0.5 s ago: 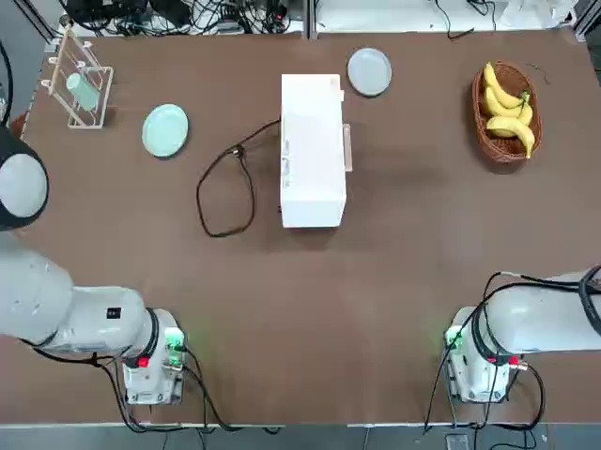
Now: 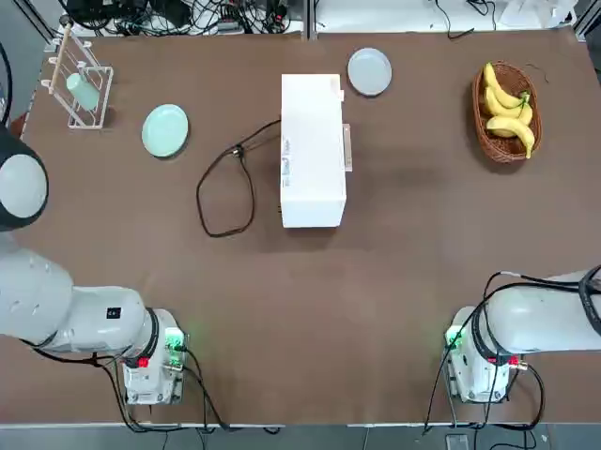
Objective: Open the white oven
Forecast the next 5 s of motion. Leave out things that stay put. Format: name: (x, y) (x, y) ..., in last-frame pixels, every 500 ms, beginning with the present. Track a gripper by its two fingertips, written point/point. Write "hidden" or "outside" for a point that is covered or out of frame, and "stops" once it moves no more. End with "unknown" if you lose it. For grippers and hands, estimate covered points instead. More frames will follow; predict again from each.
left gripper: outside outside outside (227, 64)/(232, 64) (270, 101)/(275, 101) (276, 110)/(281, 110) (281, 119)/(286, 119) (285, 126)/(290, 126) stops
right gripper: outside outside (501, 18)/(514, 19) (435, 53)/(438, 56) (379, 93)/(383, 96) (371, 106)/(374, 109) (362, 120)/(366, 122) (353, 131)/(357, 134) (348, 134)/(351, 137) stops

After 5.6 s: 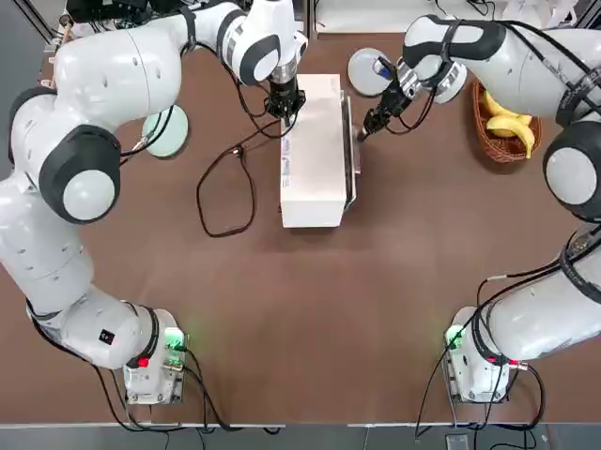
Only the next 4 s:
white oven door: (347, 159) (353, 162) (358, 165) (362, 176) stops
left gripper: (285, 126)/(290, 126) (285, 126)/(290, 126) (285, 126)/(290, 126) (285, 124)/(290, 124) (276, 109)/(284, 107) (250, 76)/(270, 69) outside outside outside
right gripper: (358, 139)/(362, 142) (367, 143)/(371, 145) (376, 147)/(379, 150) (399, 150)/(403, 153) (436, 138)/(439, 141) (470, 85)/(474, 88) (510, 11)/(513, 13) outside outside

